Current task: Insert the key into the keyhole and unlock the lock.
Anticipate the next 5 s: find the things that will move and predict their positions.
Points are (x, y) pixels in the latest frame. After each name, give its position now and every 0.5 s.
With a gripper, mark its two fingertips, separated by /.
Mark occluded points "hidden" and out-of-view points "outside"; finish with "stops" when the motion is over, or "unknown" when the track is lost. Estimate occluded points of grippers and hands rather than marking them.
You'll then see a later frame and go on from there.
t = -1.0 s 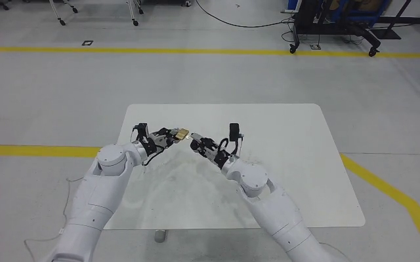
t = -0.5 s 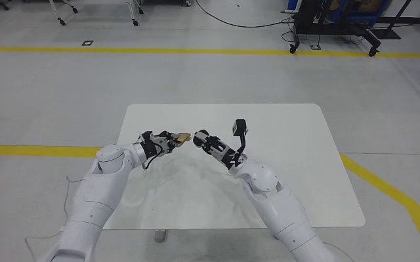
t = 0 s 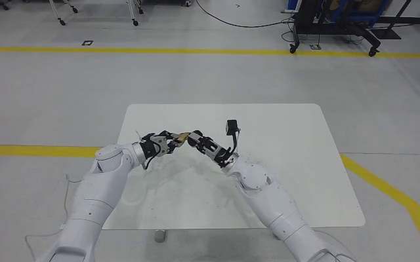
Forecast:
robot's left gripper: (185, 134)/(185, 134) (183, 130)/(183, 130) (183, 128)/(183, 128) (185, 130)/(185, 129) (185, 130)/(185, 130) (184, 128)/(184, 128) (180, 124)/(180, 124) (180, 124)/(180, 124) (180, 126)/(180, 126) stops
robot's right gripper: (189, 133)/(189, 133) (190, 131)/(190, 131) (192, 133)/(187, 142) (187, 135)/(183, 143) (185, 139)/(184, 140) (187, 136)/(187, 136) (191, 131)/(190, 131) (201, 119)/(192, 131) (210, 112)/(190, 139) (193, 141)/(214, 133) (185, 157)/(205, 137)

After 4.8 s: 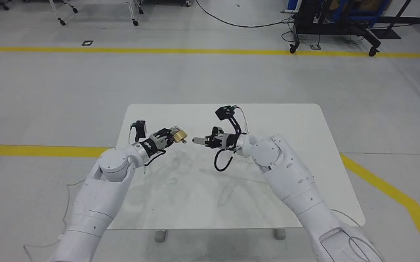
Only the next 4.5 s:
brass padlock: (179, 134) (178, 134) (180, 136) (181, 136) (181, 136) (182, 137) (192, 141) (216, 148) (220, 152) (219, 153)
small silver key: (184, 141) (184, 141) (186, 143) (186, 143) (188, 141) (188, 144) (198, 149) (221, 156) (226, 157) (226, 157)
robot's left gripper: (180, 128)/(180, 128) (179, 128)/(179, 128) (182, 130)/(182, 130) (182, 130)/(182, 130) (183, 130)/(183, 129) (183, 128)/(183, 128) (190, 132)/(190, 132) (219, 139)/(219, 139) (215, 153)/(228, 145) (193, 130)/(203, 113)
robot's right gripper: (192, 141)/(213, 133) (183, 165)/(198, 141) (183, 155)/(194, 139) (183, 149)/(190, 141) (187, 144)/(187, 143) (191, 139)/(191, 139) (212, 129)/(228, 115) (242, 130)/(264, 113) (242, 130)/(264, 113) (248, 127)/(269, 109)

